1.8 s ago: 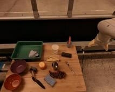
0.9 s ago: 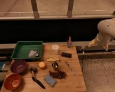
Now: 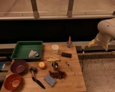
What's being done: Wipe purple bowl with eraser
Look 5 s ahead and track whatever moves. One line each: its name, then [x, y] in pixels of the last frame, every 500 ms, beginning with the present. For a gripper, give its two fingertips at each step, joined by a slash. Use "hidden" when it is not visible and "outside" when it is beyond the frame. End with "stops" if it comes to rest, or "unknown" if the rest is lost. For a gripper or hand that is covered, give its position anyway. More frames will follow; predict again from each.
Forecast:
robot's right gripper: [89, 47]/[104, 49] [82, 46]/[96, 45] [79, 45]/[92, 44] [76, 46]/[88, 45] [65, 50]/[75, 47] [65, 51]/[74, 48] [63, 54]/[72, 51] [61, 54]/[69, 50] [62, 55]/[70, 51] [63, 57]/[70, 53] [65, 57]/[69, 55]

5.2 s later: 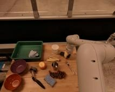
black eraser: [65, 55] [68, 53] [71, 50] [71, 47] [62, 45] [52, 48] [44, 49] [41, 50] [32, 54] [26, 60] [25, 62]
robot's right gripper: [66, 57]/[68, 56] [69, 56]/[69, 55] [73, 52]/[74, 52] [74, 49]/[74, 49] [65, 47]/[66, 46] [50, 50]/[51, 49] [48, 51]/[49, 50] [47, 51]/[47, 50] [36, 53]/[36, 52] [29, 61]/[30, 60] [30, 60]/[30, 60]

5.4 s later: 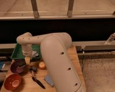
black eraser: [24, 64] [23, 63] [19, 62] [16, 65] [19, 65] [18, 62] [17, 64] [20, 65] [21, 63] [18, 63] [17, 66]
robot's right gripper: [29, 62]/[29, 62] [28, 63]/[28, 62] [23, 61]/[23, 61] [19, 64]/[20, 63] [25, 64]/[25, 63] [25, 60]/[25, 60] [21, 63]/[21, 62] [27, 64]/[27, 64] [27, 61]/[27, 61] [23, 61]/[23, 60] [21, 65]/[21, 65]

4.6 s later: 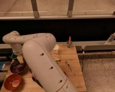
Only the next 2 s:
black eraser: [17, 63] [17, 67] [23, 64] [18, 62] [15, 65]
robot's right gripper: [22, 61]/[22, 61] [22, 66]/[22, 65] [28, 64]/[28, 63] [24, 61]/[24, 60] [20, 64]/[20, 63]

